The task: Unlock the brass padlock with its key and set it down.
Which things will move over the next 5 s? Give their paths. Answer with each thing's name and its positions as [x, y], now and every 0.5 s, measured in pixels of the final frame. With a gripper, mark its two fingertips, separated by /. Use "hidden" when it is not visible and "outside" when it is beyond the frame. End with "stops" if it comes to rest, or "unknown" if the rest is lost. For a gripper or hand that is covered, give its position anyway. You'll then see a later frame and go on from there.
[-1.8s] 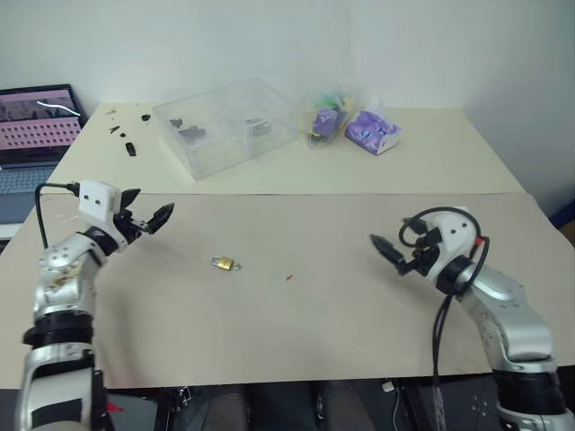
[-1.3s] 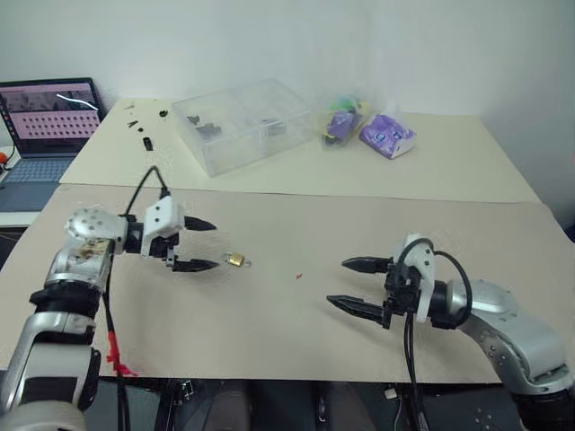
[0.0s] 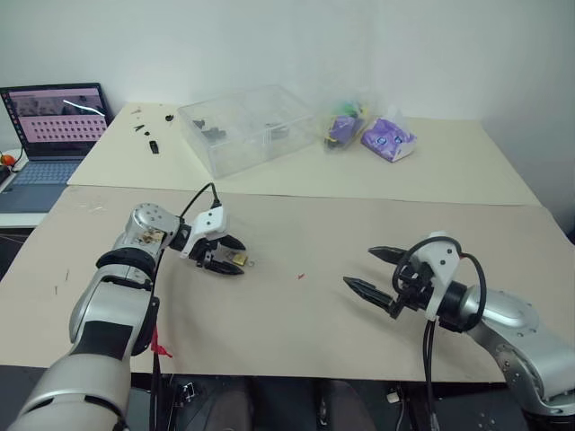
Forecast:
brass padlock with key: [238, 259] [236, 253] [234, 248] [238, 245] [244, 247] [251, 249] stops
left gripper: [244, 273]/[246, 249] [243, 263]/[244, 247] [241, 258]/[243, 243] [245, 256]/[247, 242] [251, 258]/[254, 243] [258, 260]/[261, 243] stops
right gripper: [343, 277]/[368, 250] [332, 269]/[349, 239] [317, 259]/[324, 225] [289, 265]/[287, 232] [277, 261]/[273, 232] [266, 257]/[259, 232] [266, 259]/[257, 234] [265, 257]/[259, 240] [263, 253]/[262, 248] [263, 255]/[263, 252] [266, 258]/[265, 248]

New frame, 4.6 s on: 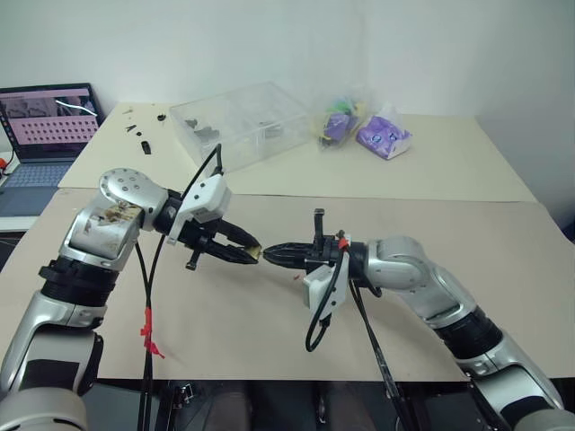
brass padlock with key: [252, 251] [251, 249] [251, 248] [251, 246] [250, 244] [250, 244] [249, 245] [249, 244] [252, 241] [255, 238] [255, 236]
left gripper: [258, 262]/[261, 247] [258, 260]/[260, 244] [258, 259]/[260, 242] [259, 255]/[261, 240] [258, 253]/[261, 238] [257, 255]/[261, 232] [255, 257]/[261, 223] [248, 235]/[251, 202] [243, 226]/[244, 217] [242, 231]/[243, 227] [244, 234]/[245, 230]
right gripper: [263, 256]/[263, 252] [266, 258]/[265, 247] [267, 251]/[265, 235] [260, 251]/[257, 238] [255, 252]/[252, 241] [255, 251]/[251, 241] [255, 251]/[251, 241] [257, 250]/[253, 240] [259, 247]/[256, 237] [262, 244]/[259, 234] [262, 241]/[259, 231]

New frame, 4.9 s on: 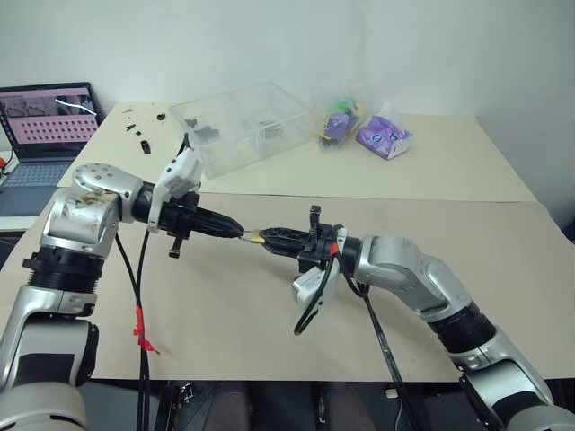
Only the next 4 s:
brass padlock with key: [255, 237] [253, 229] [250, 226] [253, 223] [265, 232] [266, 270] [270, 286] [278, 289] [283, 291]
left gripper: [243, 234]/[244, 230] [245, 234]/[246, 229] [244, 232]/[245, 228] [240, 232]/[241, 227] [225, 252]/[226, 248] [229, 277]/[230, 273] [229, 292]/[230, 288] [232, 293]/[233, 289] [236, 291]/[237, 286]
right gripper: [262, 242]/[260, 233] [259, 235]/[257, 225] [256, 232]/[254, 222] [259, 231]/[257, 221] [272, 240]/[269, 230] [272, 276]/[269, 268] [274, 292]/[271, 283] [293, 295]/[291, 277] [310, 291]/[315, 268]

